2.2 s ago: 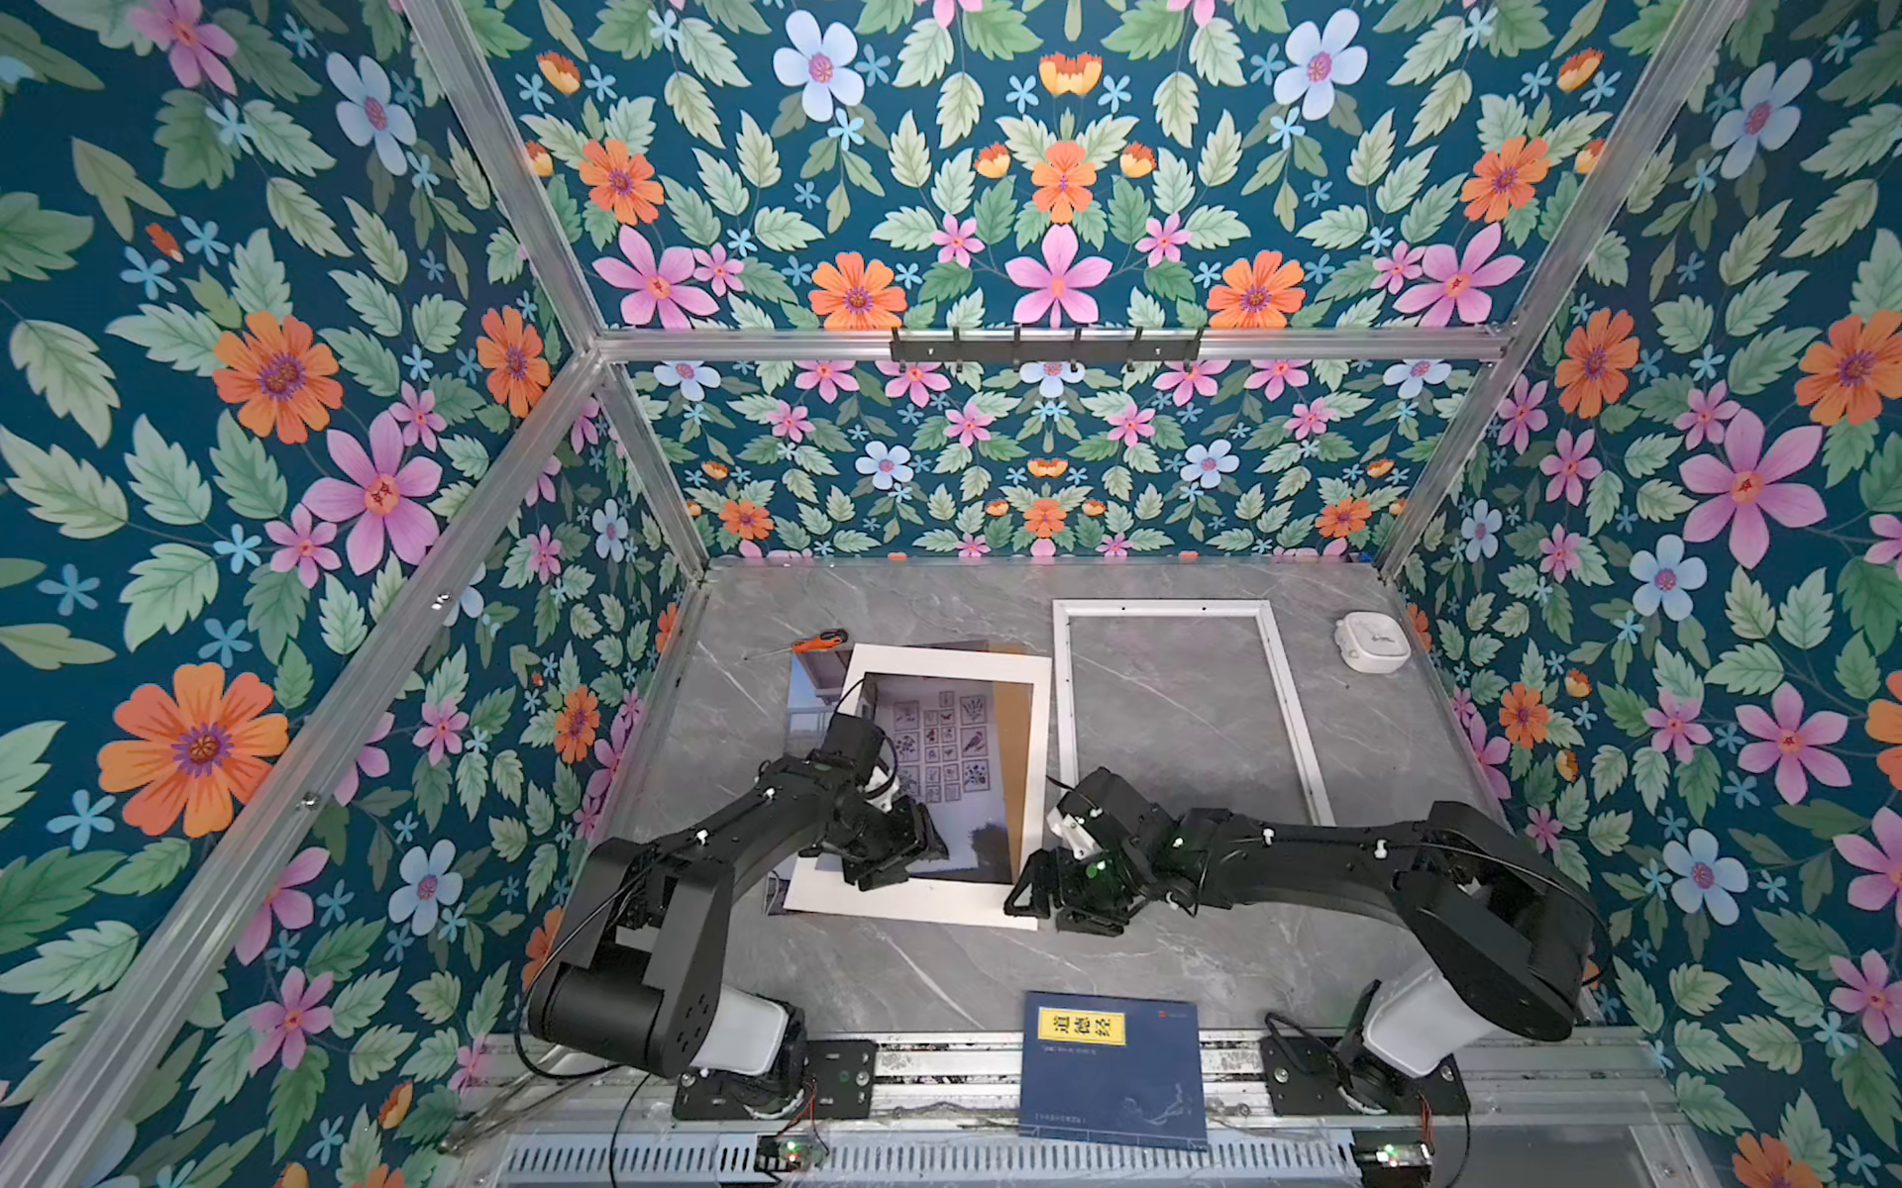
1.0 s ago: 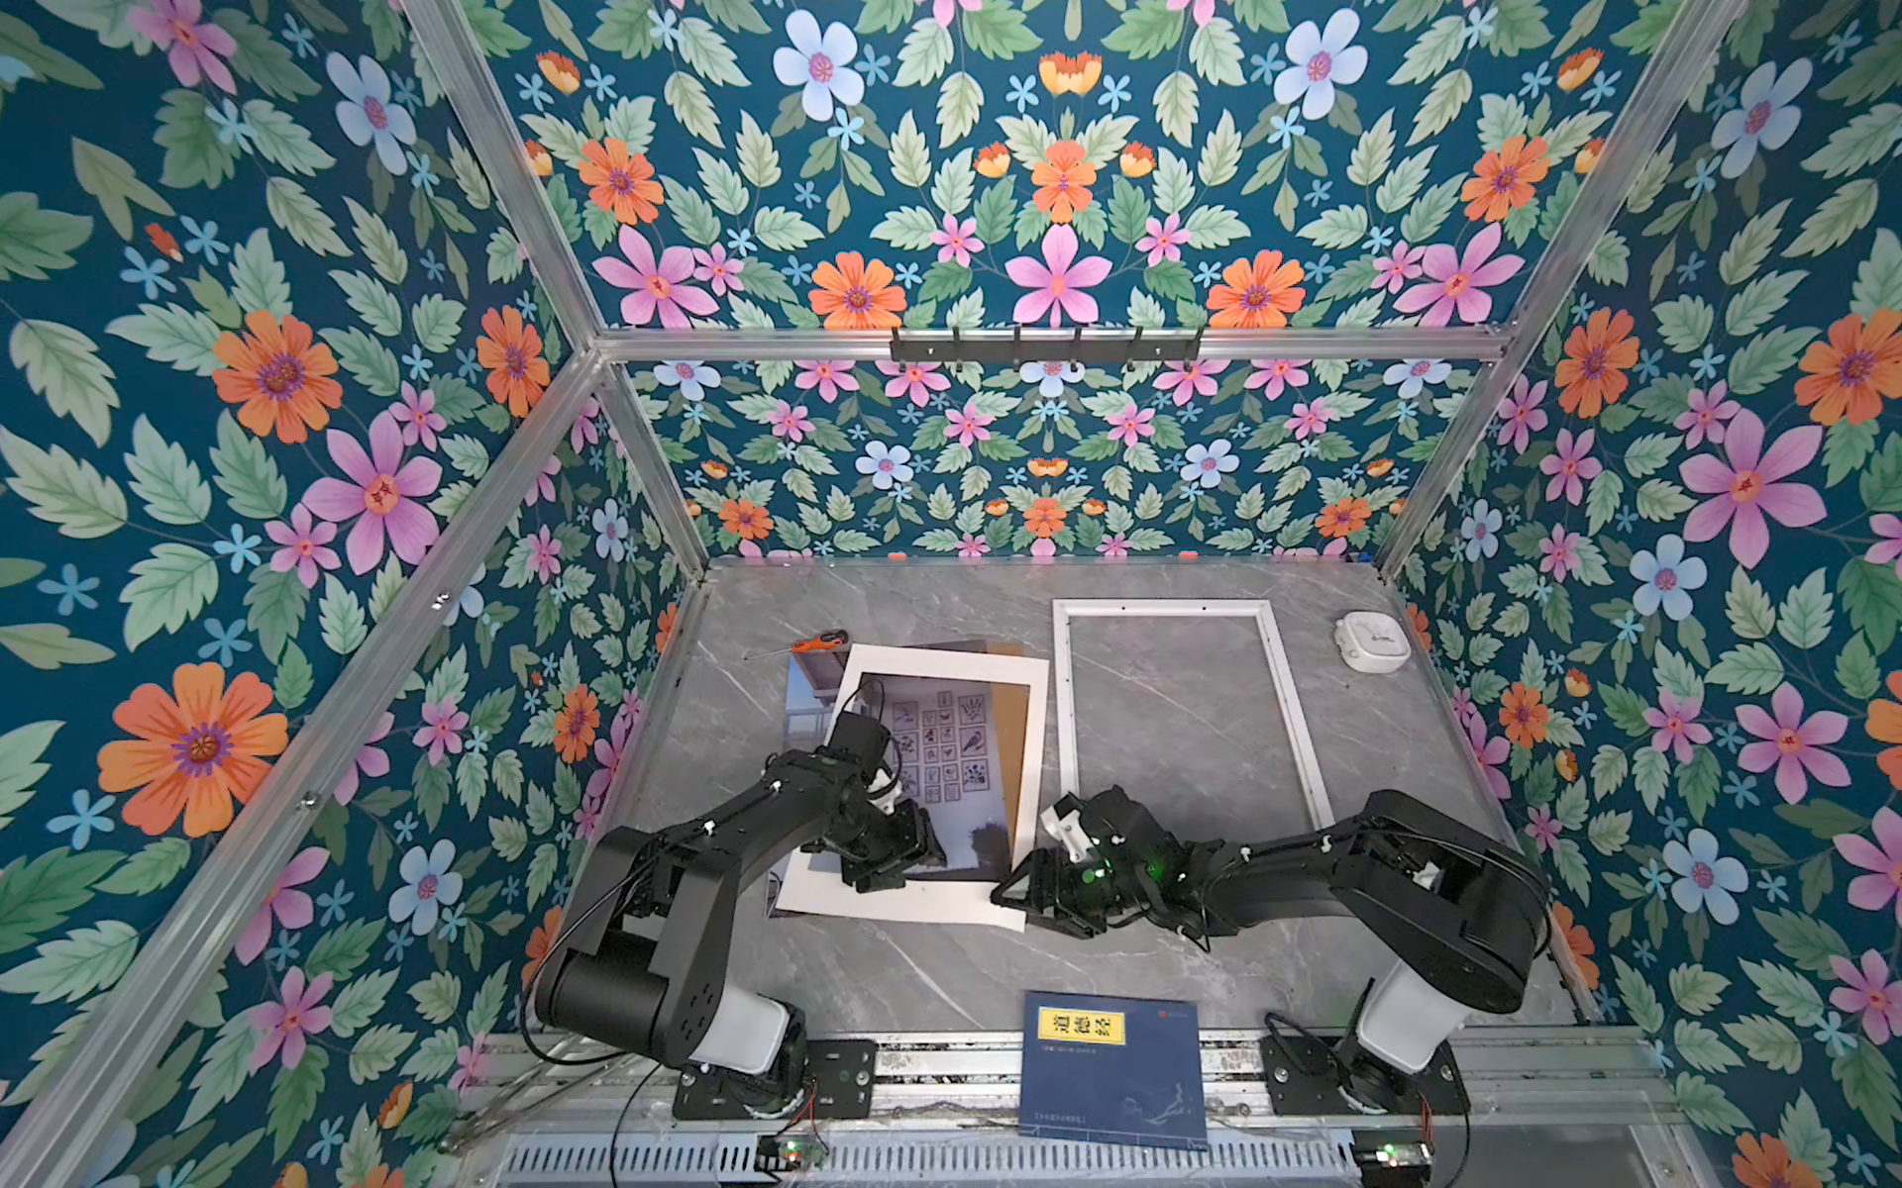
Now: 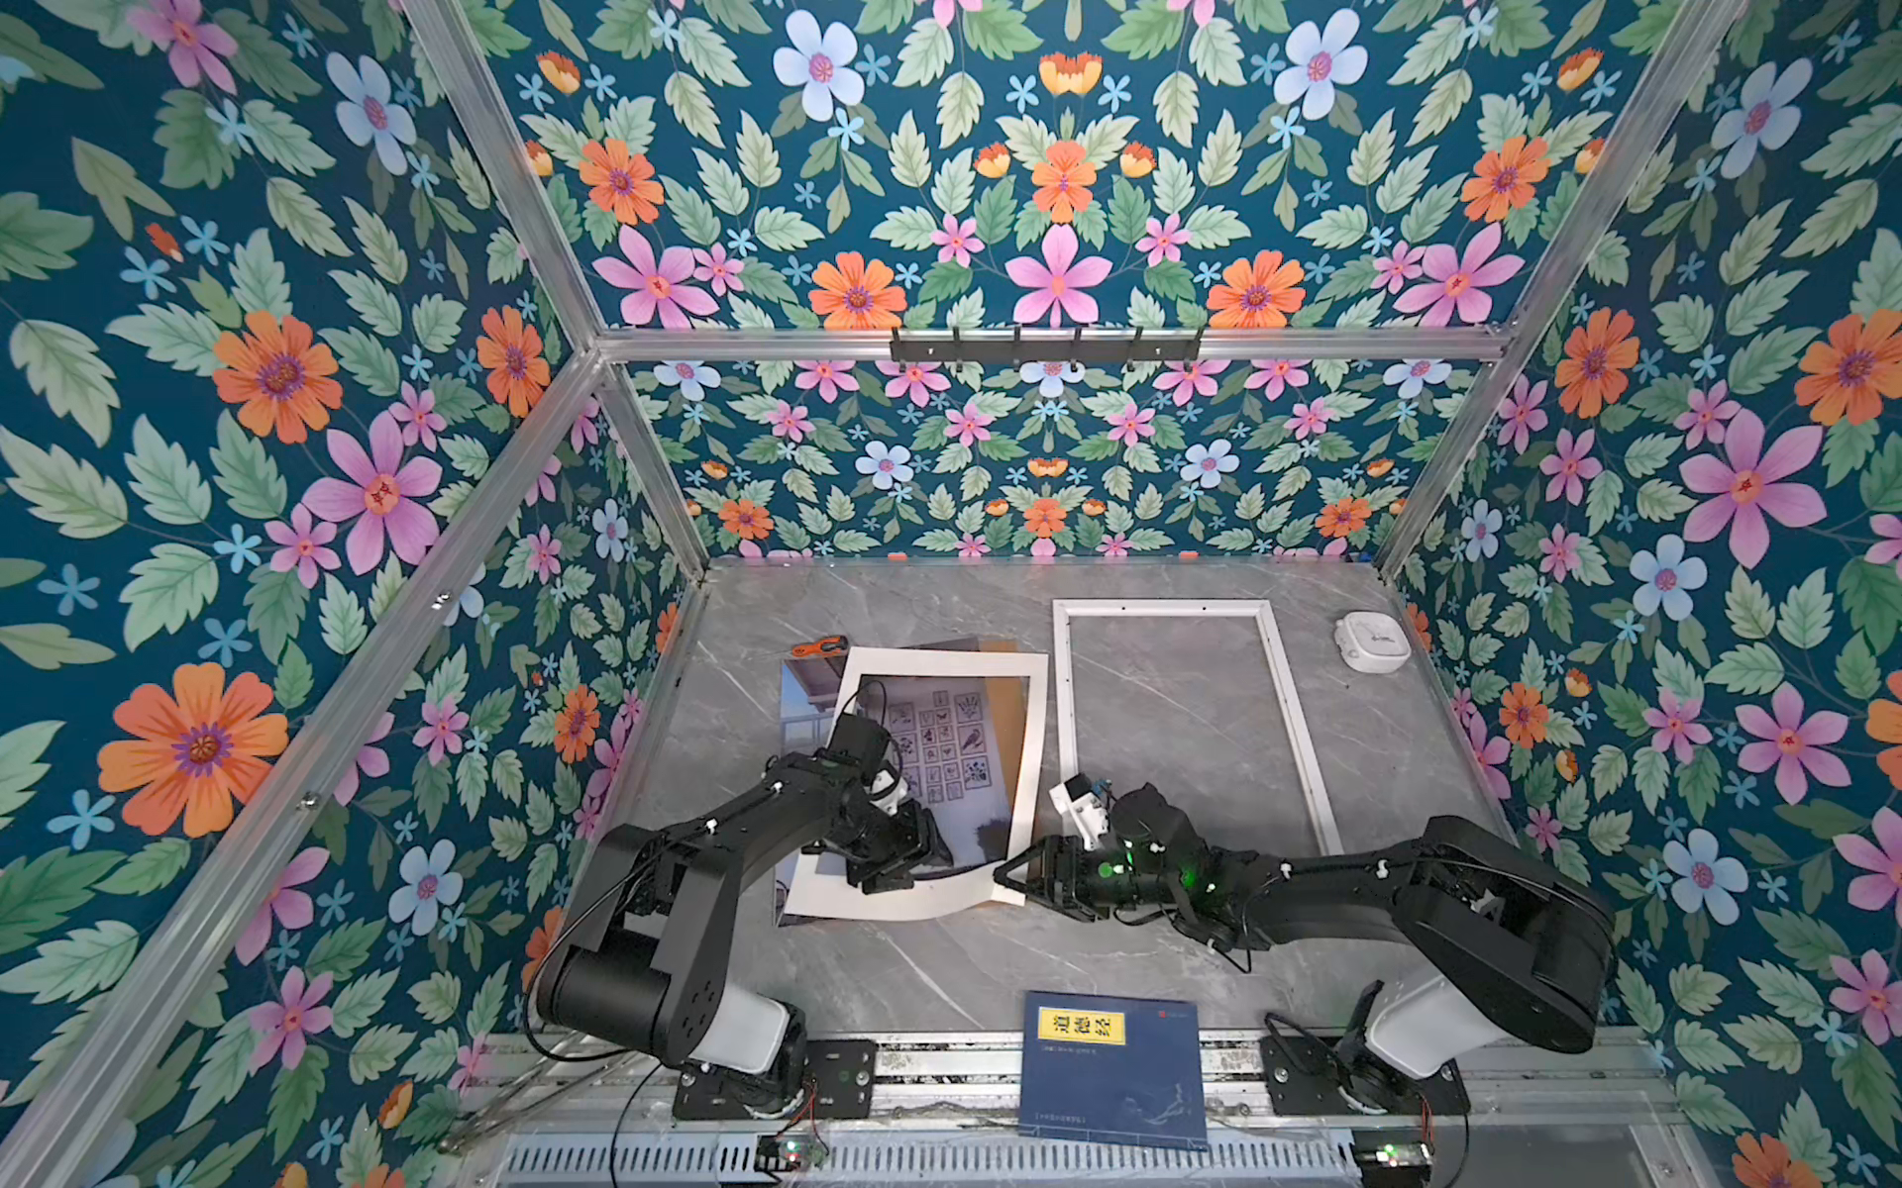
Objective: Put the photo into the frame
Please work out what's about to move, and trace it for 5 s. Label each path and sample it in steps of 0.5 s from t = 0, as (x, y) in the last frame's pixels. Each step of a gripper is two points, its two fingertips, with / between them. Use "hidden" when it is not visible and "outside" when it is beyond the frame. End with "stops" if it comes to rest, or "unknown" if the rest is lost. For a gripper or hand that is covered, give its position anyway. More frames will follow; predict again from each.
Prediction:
white mat border: (930, 775) (926, 775) (923, 774) (932, 756) (978, 739) (1047, 732) (1115, 725) (1147, 722) (1151, 724) (1166, 727) (1179, 726)
robot's left gripper: (915, 890)/(951, 871) (918, 890)/(954, 872) (919, 888)/(955, 869) (913, 831)/(953, 816) (926, 767)/(965, 752) (980, 751)/(1014, 734) (991, 780)/(1024, 763) (1018, 769)/(1041, 754) (1035, 765)/(1043, 759) (1054, 764)/(1054, 764) (1078, 759)/(1078, 759)
robot's right gripper: (996, 873)/(1020, 888) (999, 863)/(1020, 876) (1005, 873)/(1016, 882) (1016, 824)/(1018, 825) (1097, 807)/(1099, 807) (1207, 800)/(1208, 802) (1237, 805)/(1239, 807) (1238, 807)/(1239, 808) (1239, 805)/(1241, 808) (1259, 808)/(1263, 815) (1279, 801)/(1282, 807)

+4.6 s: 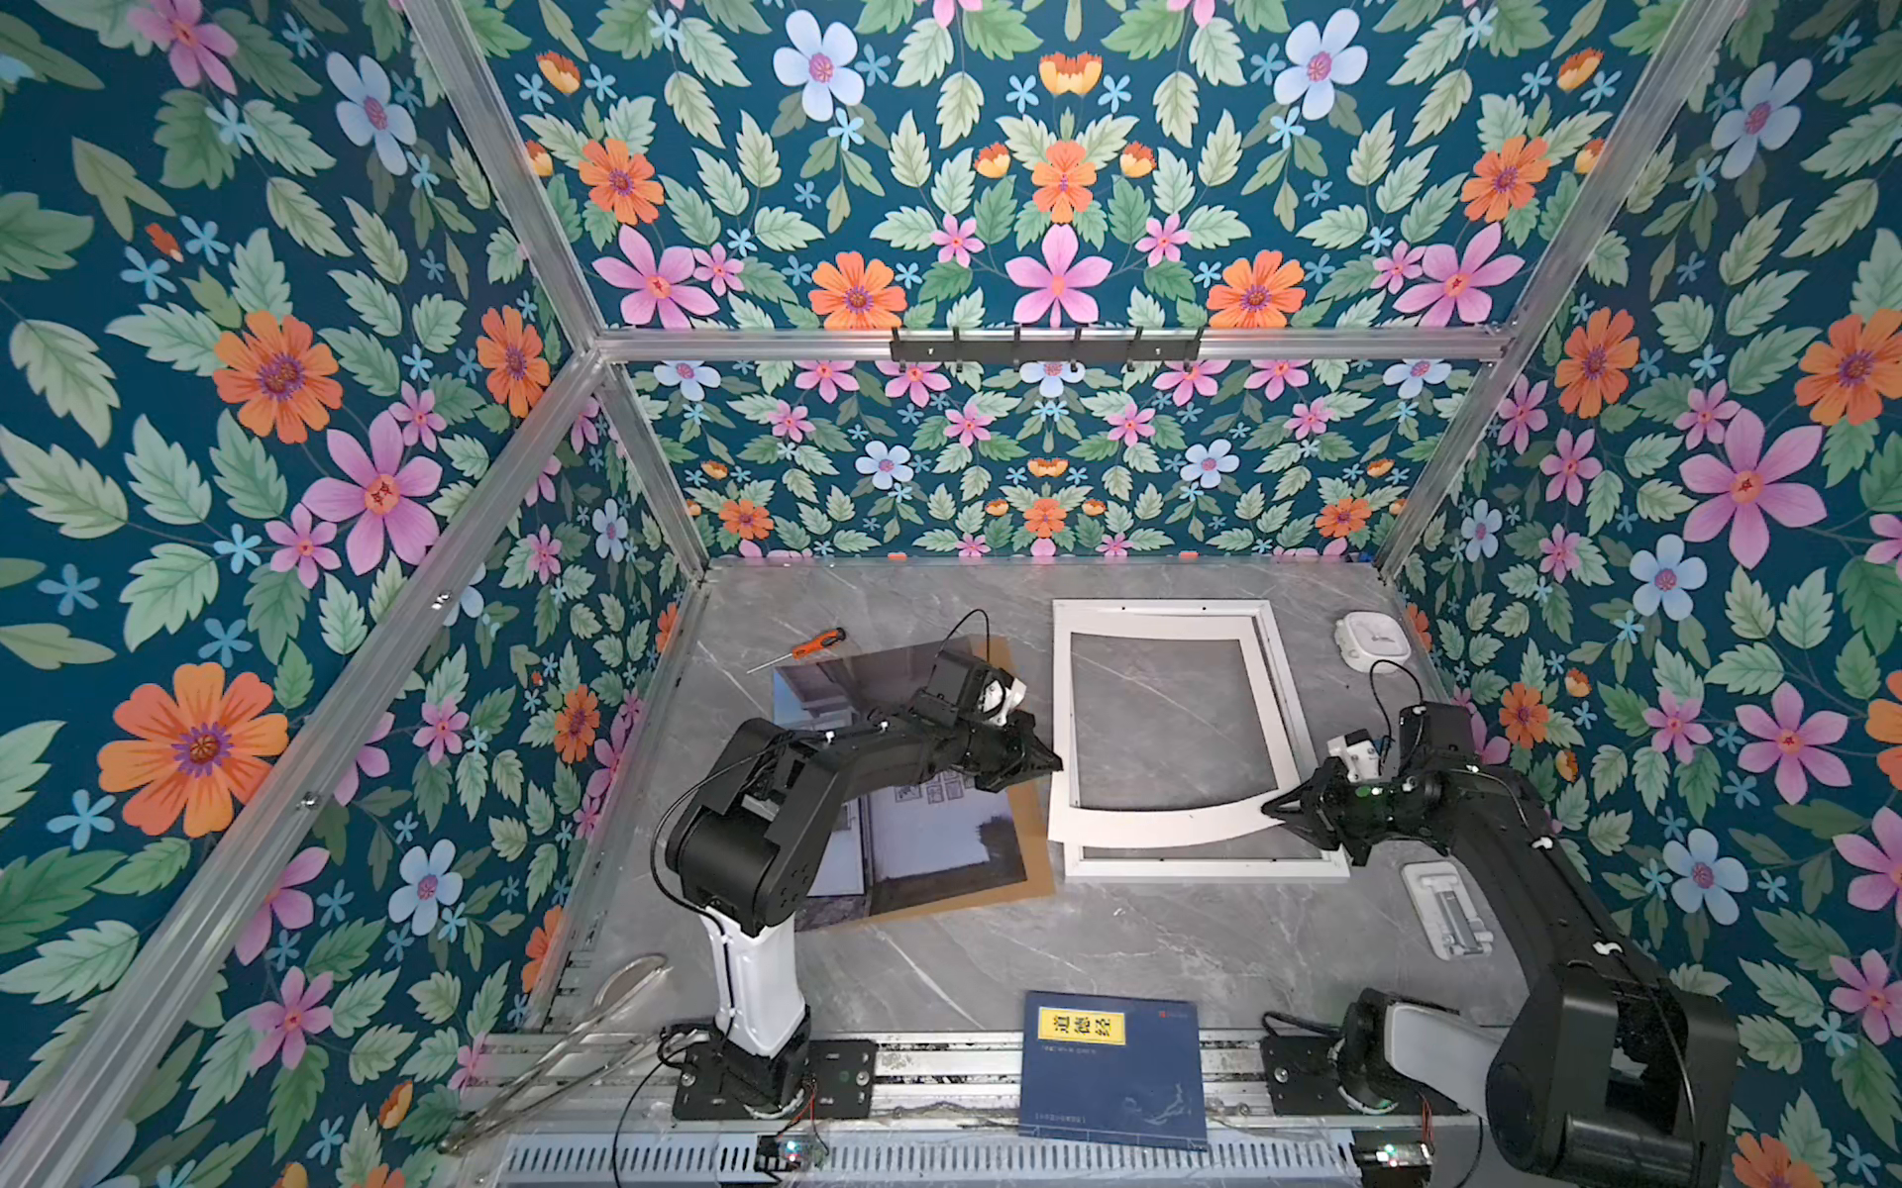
robot's right gripper: (1263, 806)/(1267, 813) (1280, 797)/(1283, 803) (1284, 787)/(1289, 795) (1288, 791)/(1293, 799) (1286, 782)/(1297, 799) (1288, 763)/(1333, 822) (1303, 768)/(1355, 827) (1258, 782)/(1304, 836) (1239, 794)/(1284, 849) (1238, 791)/(1282, 844) (1212, 771)/(1261, 815)

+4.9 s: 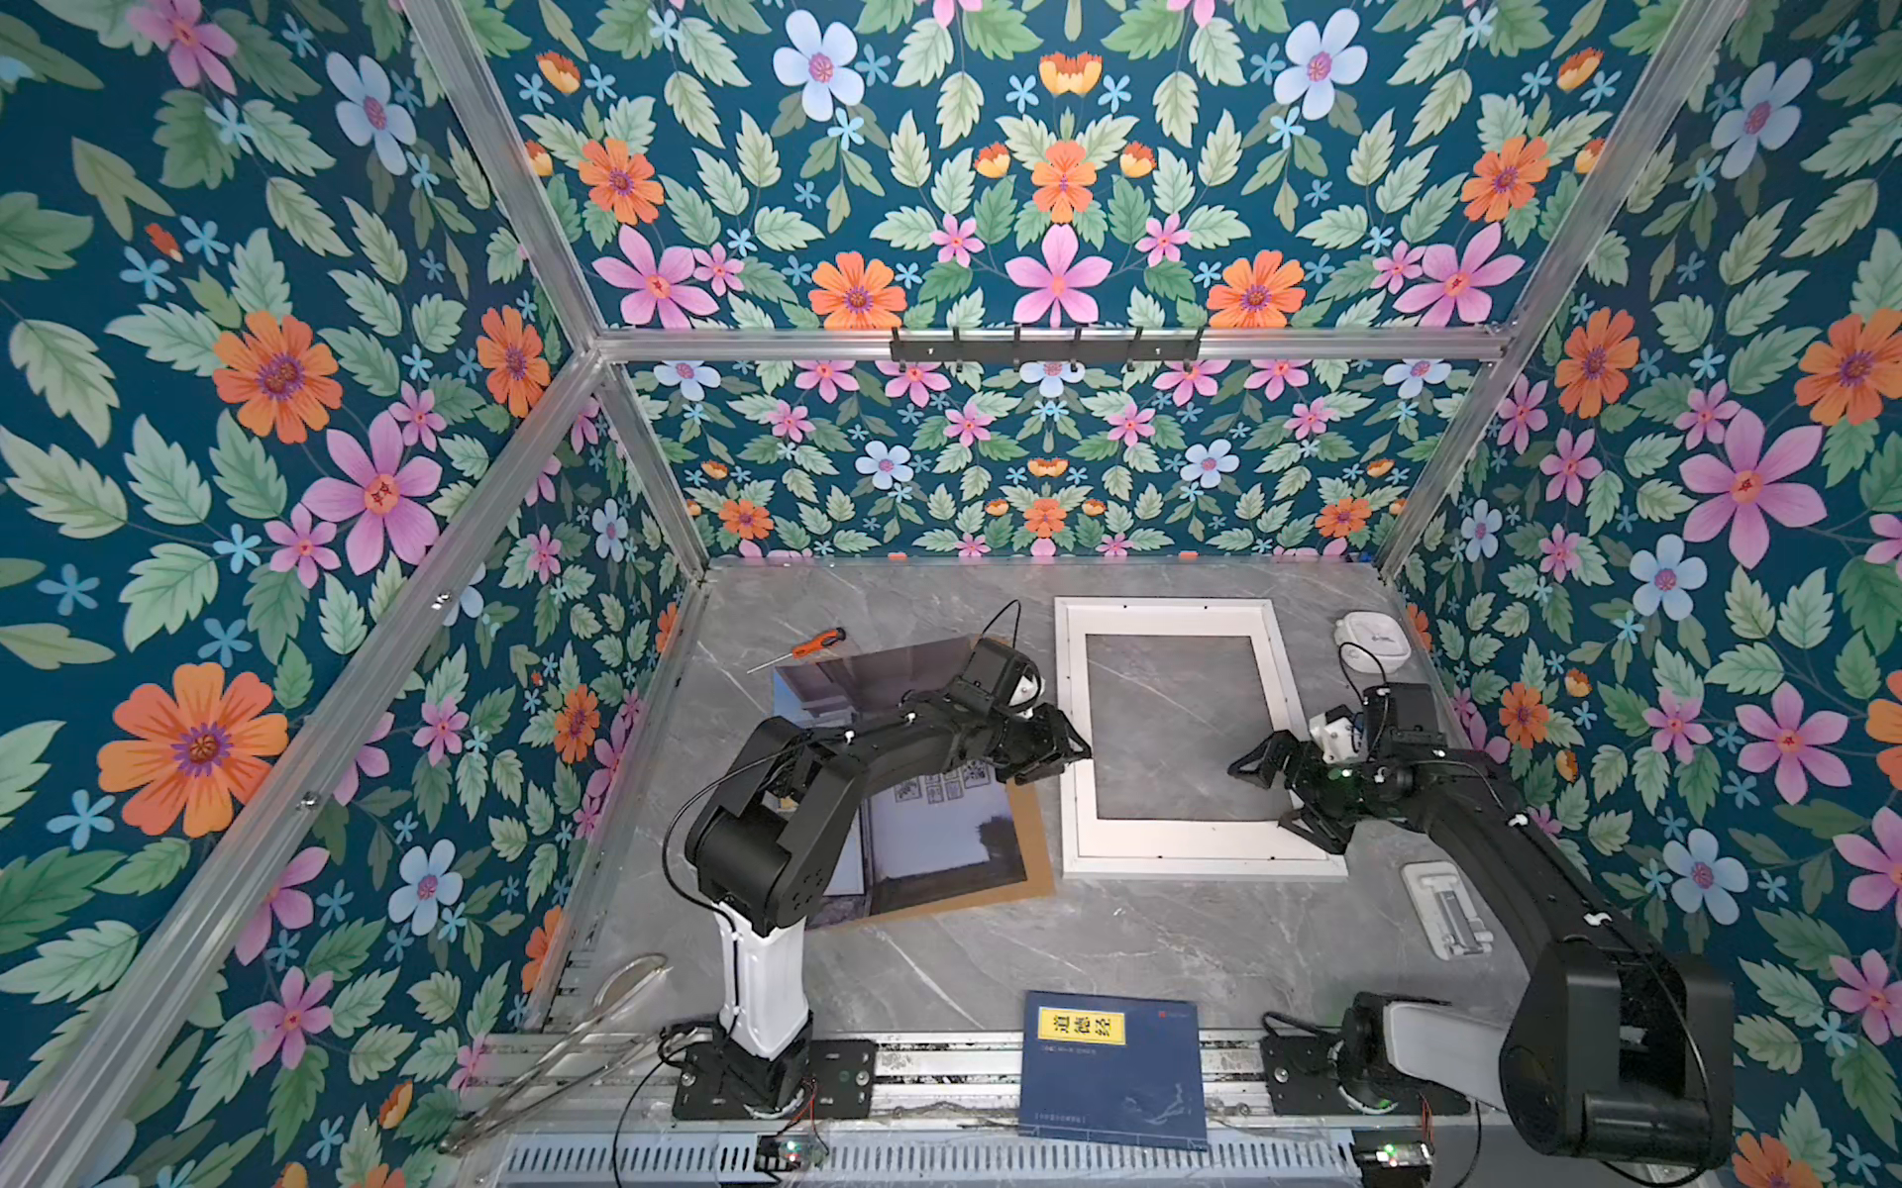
robot's left gripper: (1065, 765)/(1090, 752) (1006, 768)/(1039, 754) (880, 775)/(922, 752) (784, 824)/(826, 792) (769, 848)/(808, 818) (784, 837)/(810, 816) (792, 822)/(812, 805) (782, 842)/(810, 819) (788, 854)/(819, 830) (799, 847)/(821, 829) (807, 831)/(816, 824)
robot's right gripper: (1230, 770)/(1276, 818) (1128, 775)/(1181, 801) (1028, 777)/(1080, 790) (962, 781)/(1009, 793) (944, 789)/(990, 800) (944, 792)/(989, 803) (950, 792)/(995, 804) (962, 790)/(1009, 803) stops

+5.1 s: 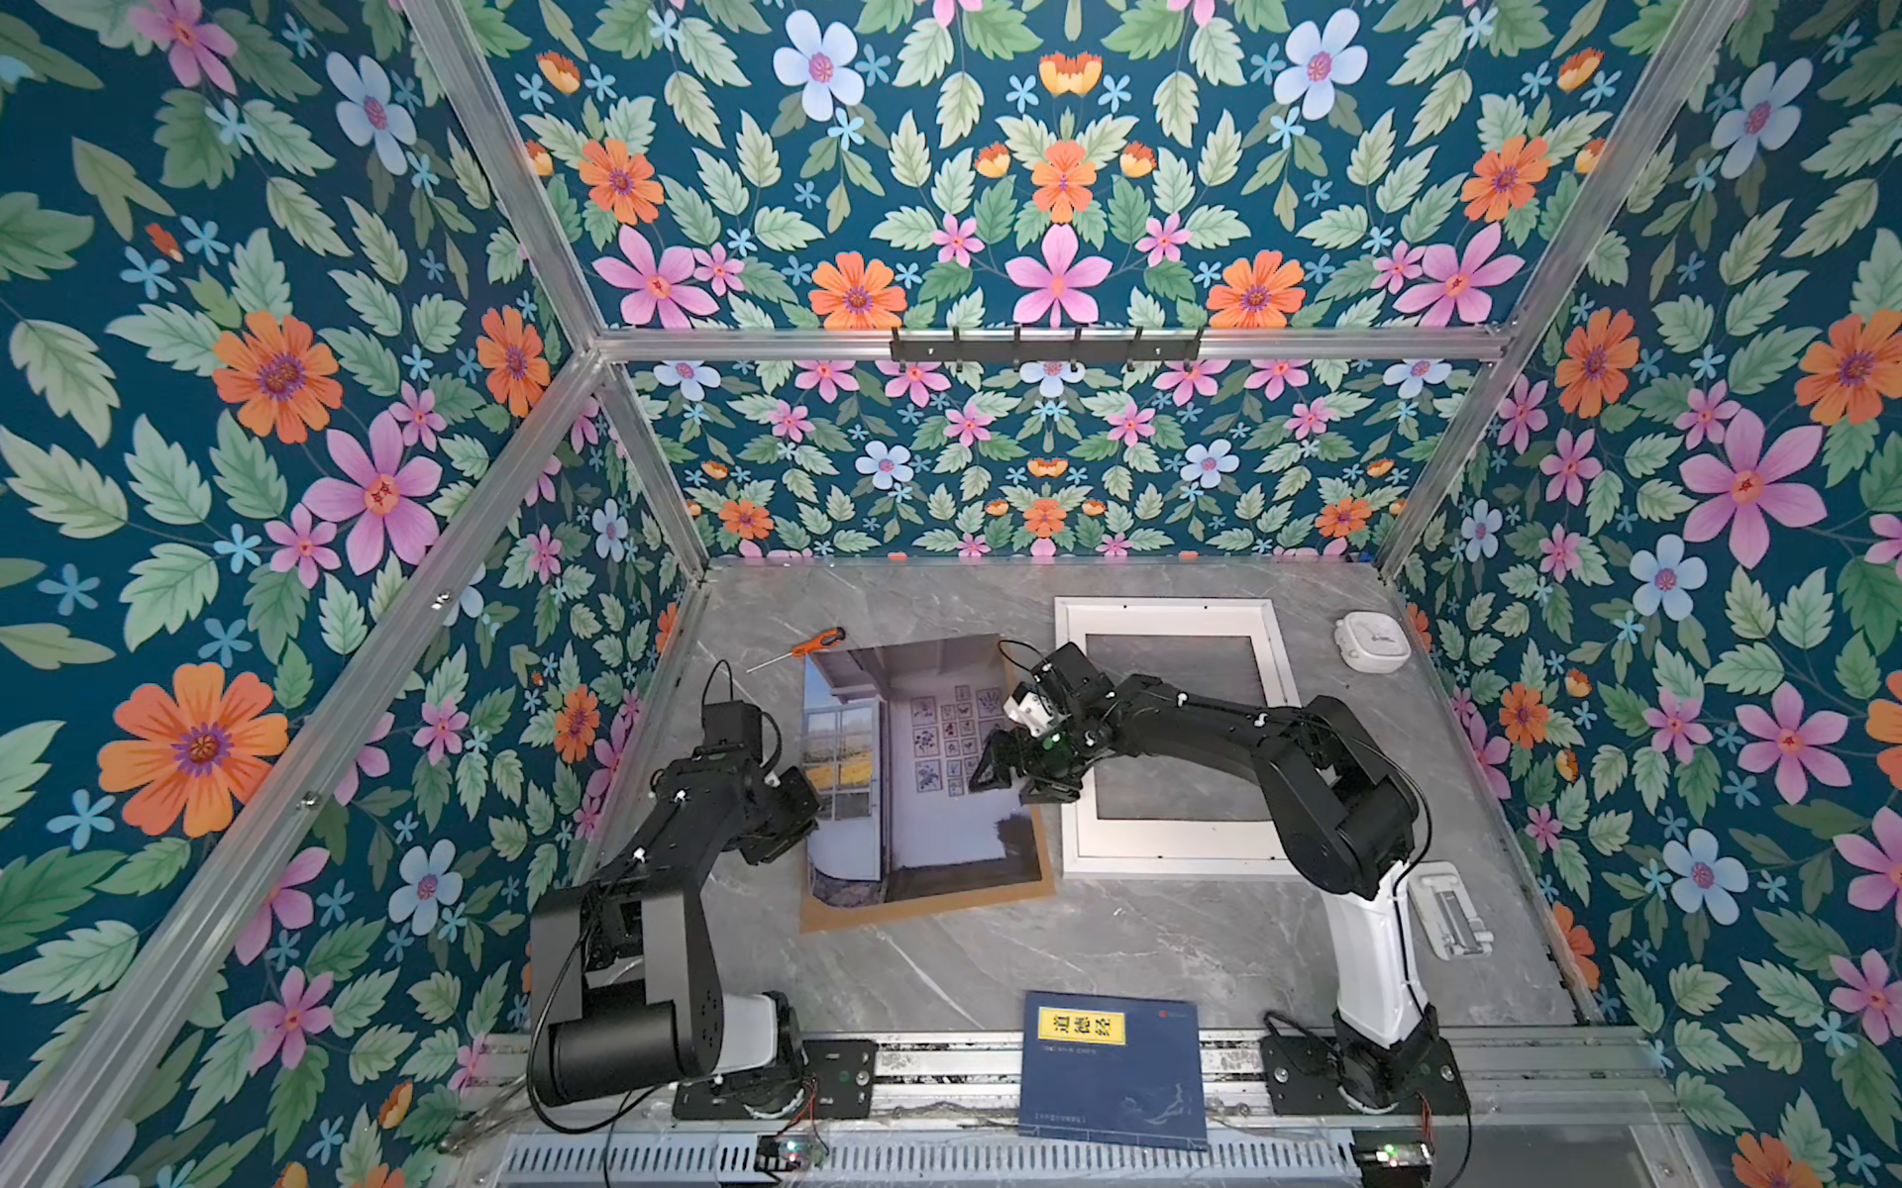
photo print with white back: (915, 769) (920, 761) (924, 751) (922, 751) (921, 751) (921, 751) (920, 746) (934, 728) (971, 688) (1042, 685) (1122, 690)
robot's left gripper: (809, 829)/(815, 824) (814, 808)/(814, 808) (830, 800)/(830, 800) (835, 788)/(835, 788) (837, 786)/(837, 786) (840, 783)/(840, 783) (816, 771)/(848, 742) (806, 710)/(837, 682) (837, 687)/(868, 661) (903, 681)/(936, 660) (950, 685)/(984, 668)
robot's right gripper: (973, 784)/(1020, 796) (973, 776)/(1019, 785) (954, 834)/(999, 801) (927, 892)/(955, 832) (890, 878)/(911, 833) (908, 846)/(919, 829) (929, 825)/(930, 823) (969, 787)/(972, 784) (1035, 739)/(1037, 737) (1127, 694)/(1131, 693) (1234, 694)/(1237, 695)

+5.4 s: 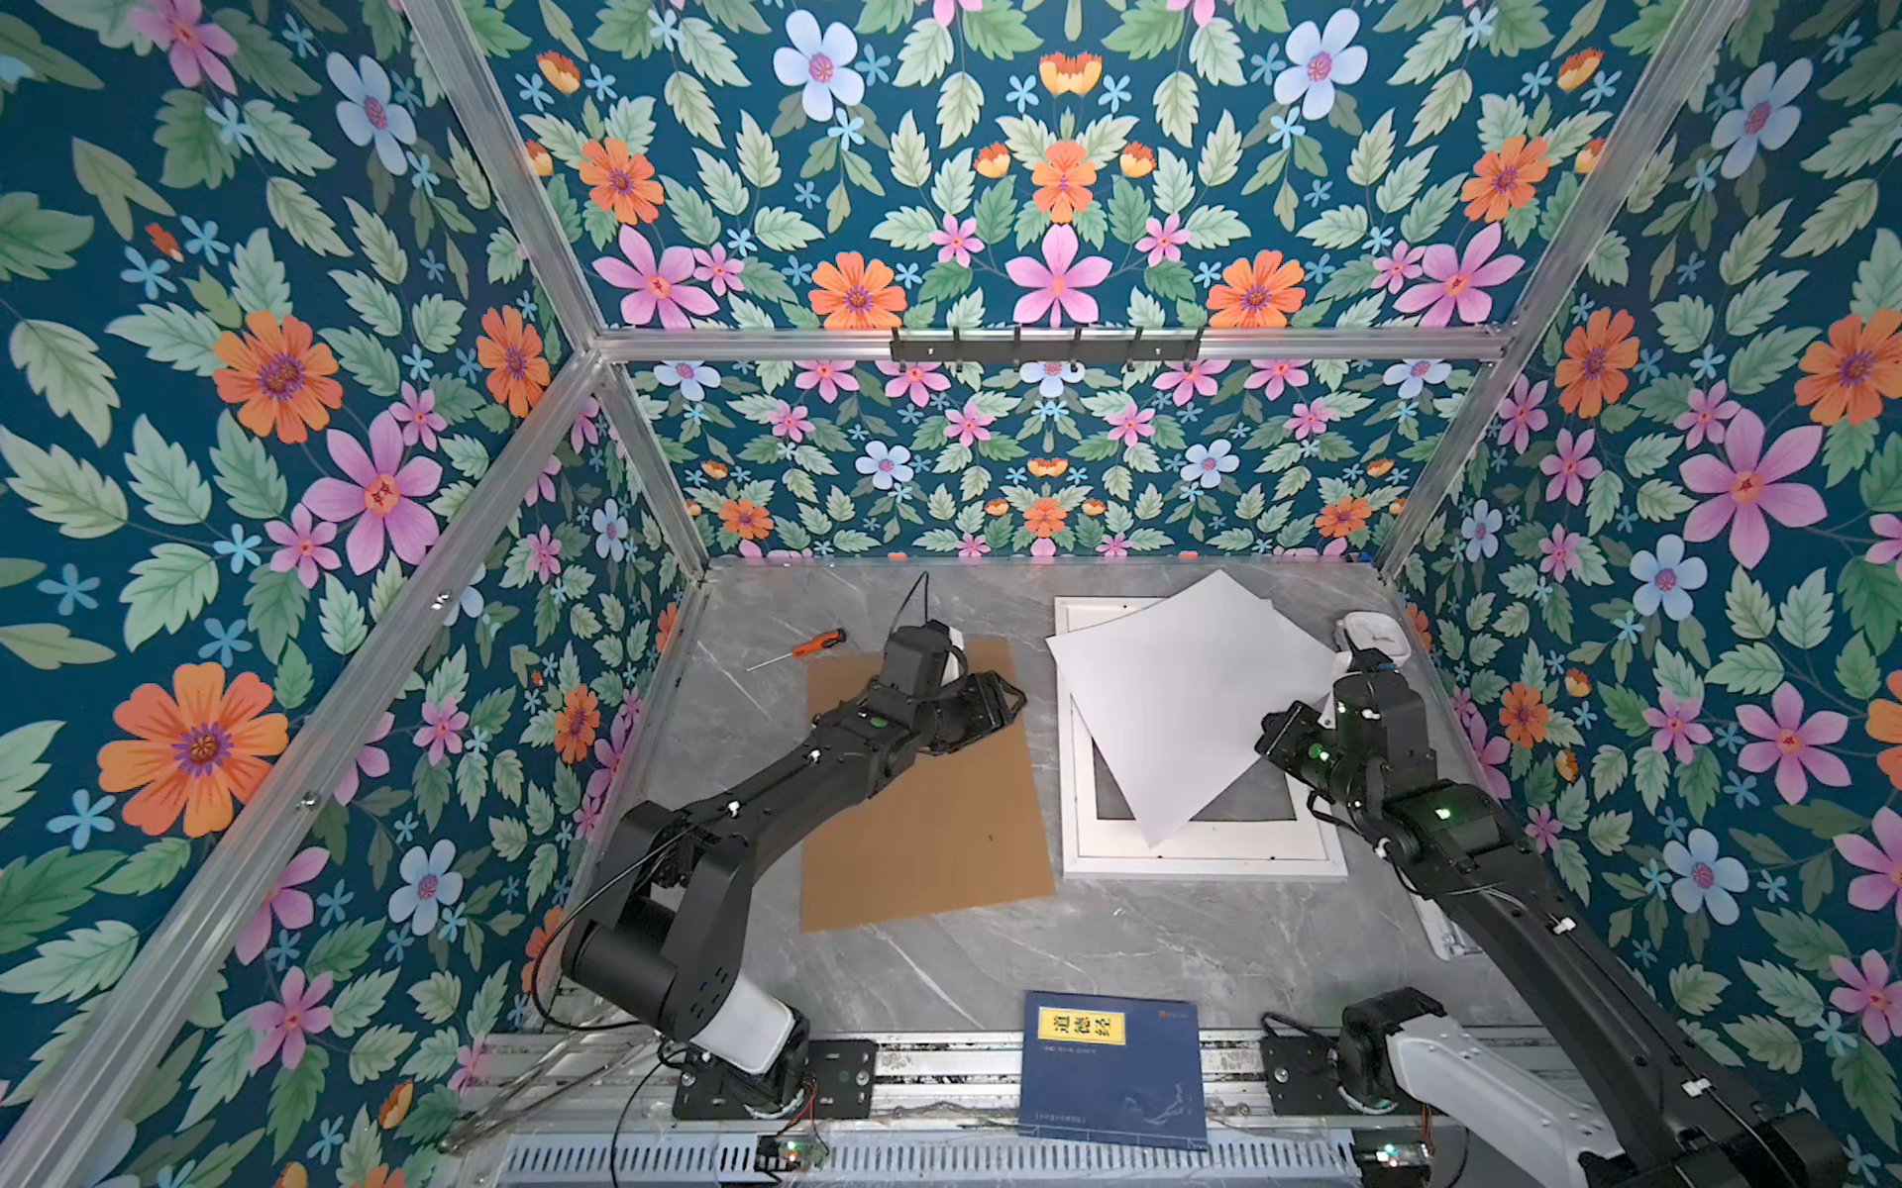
photo print with white back: (1186, 695) (1186, 707) (1183, 704) (1196, 700) (1206, 700) (1213, 707) (1208, 726) (1203, 731) (1197, 727) stops
robot's left gripper: (991, 714)/(1024, 698) (1045, 784)/(1075, 759) (1101, 792)/(1118, 763) (1120, 789)/(1133, 761) (1129, 798)/(1142, 767) (1146, 772)/(1153, 757) (1139, 774)/(1140, 773) (1130, 768)/(1130, 768) (1130, 760)/(1130, 760) (1119, 755)/(1119, 755) (1105, 753)/(1105, 753)
robot's right gripper: (1265, 719)/(1267, 720) (1256, 728)/(1258, 731) (1254, 722)/(1256, 724) (1256, 718)/(1259, 720) (1266, 713)/(1268, 715) (1270, 733)/(1272, 735) (1257, 785)/(1258, 787) (1250, 813)/(1252, 815) (1251, 797)/(1252, 798) (1240, 800)/(1241, 801) (1232, 806)/(1250, 818)

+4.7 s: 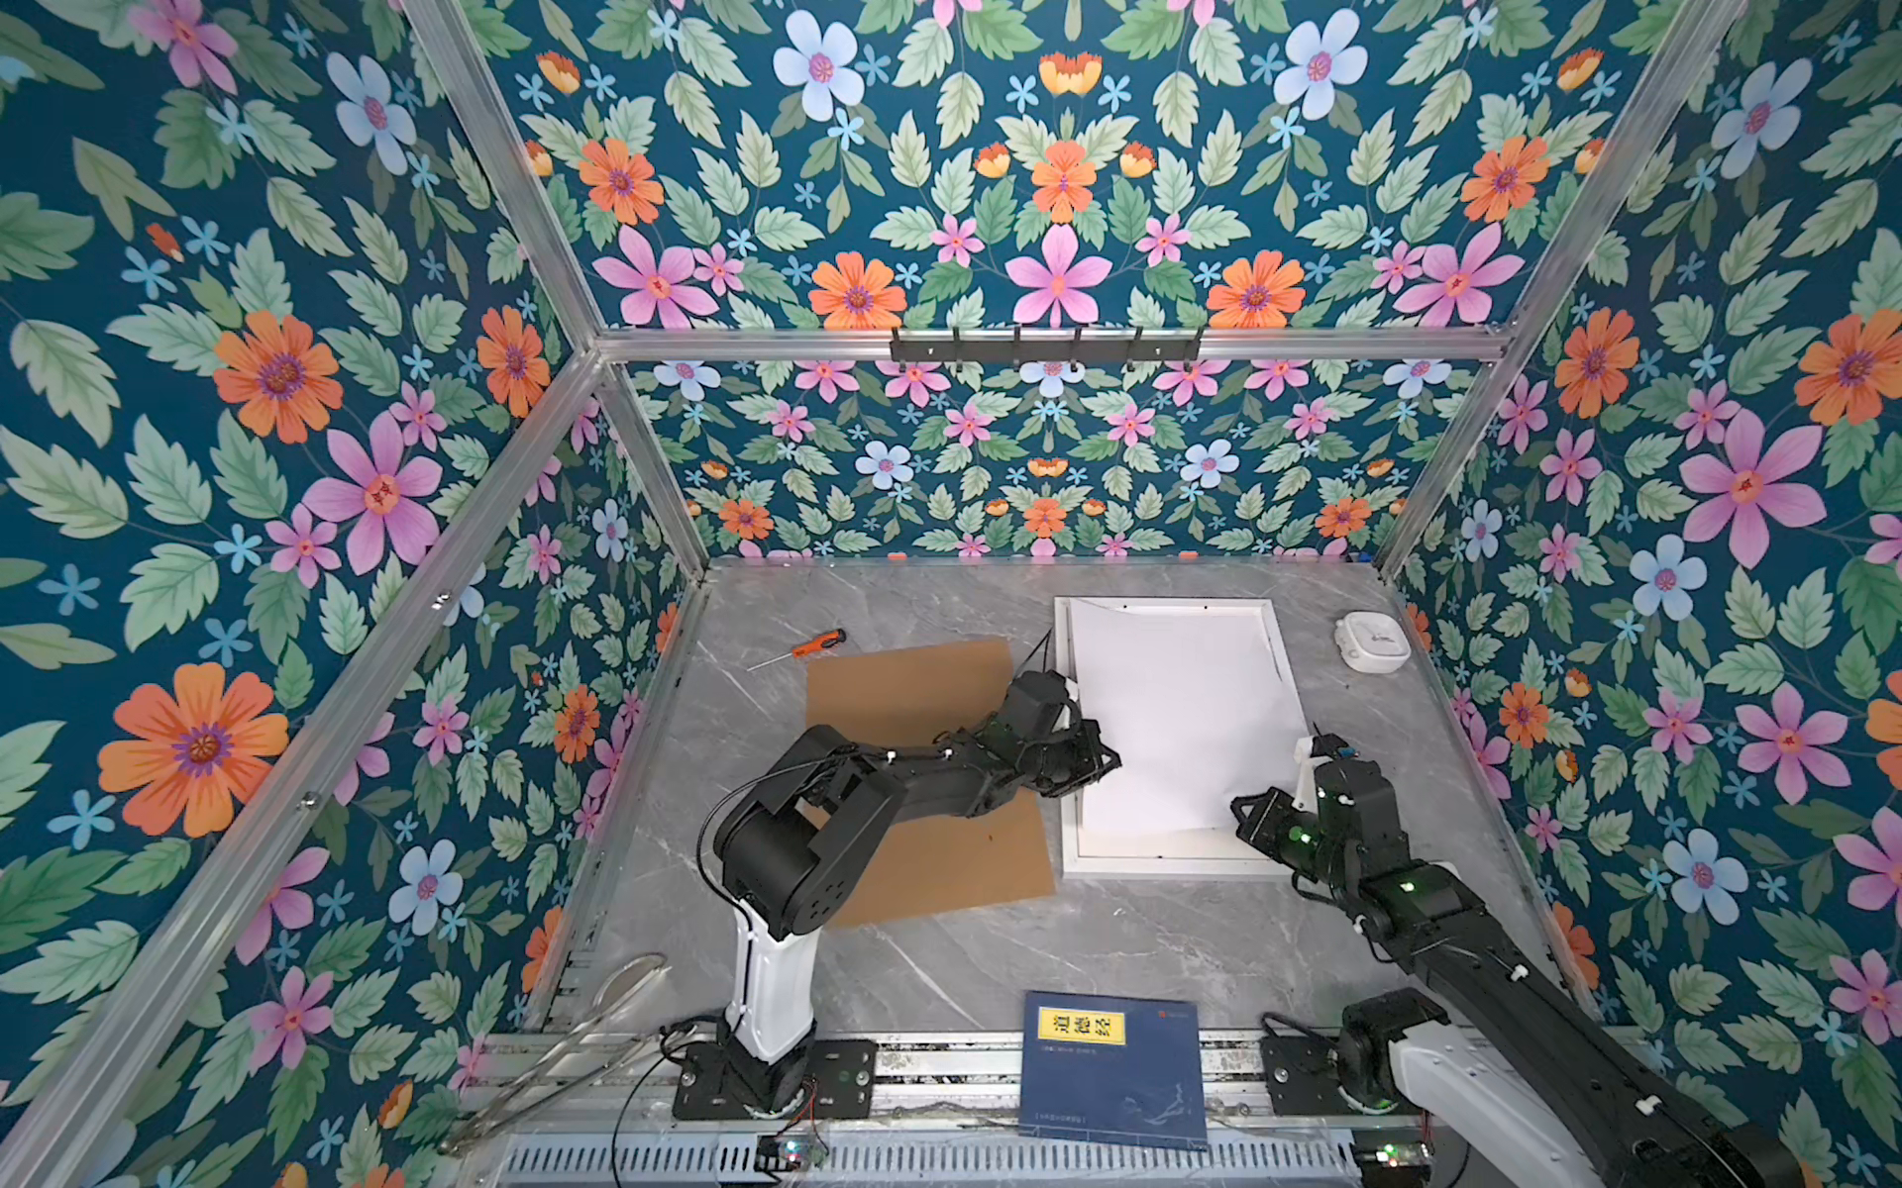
robot's left gripper: (1114, 755)/(1114, 755) (1105, 754)/(1105, 754) (1107, 754)/(1107, 754) (1118, 746)/(1118, 746) (1126, 742)/(1126, 742) (1115, 750)/(1131, 743) (1089, 756)/(1113, 748) (1005, 744)/(1040, 733) (861, 770)/(911, 749) (797, 803)/(850, 779) (801, 813)/(854, 792)
robot's right gripper: (1234, 805)/(1236, 806) (1235, 804)/(1256, 817) (1274, 796)/(1312, 824) (1278, 792)/(1315, 824) (1280, 789)/(1318, 821) (1280, 786)/(1317, 818) (1279, 786)/(1317, 818) (1255, 779)/(1297, 812) (1138, 741)/(1185, 757) (1032, 726)/(1083, 735) (981, 743)/(1035, 749)

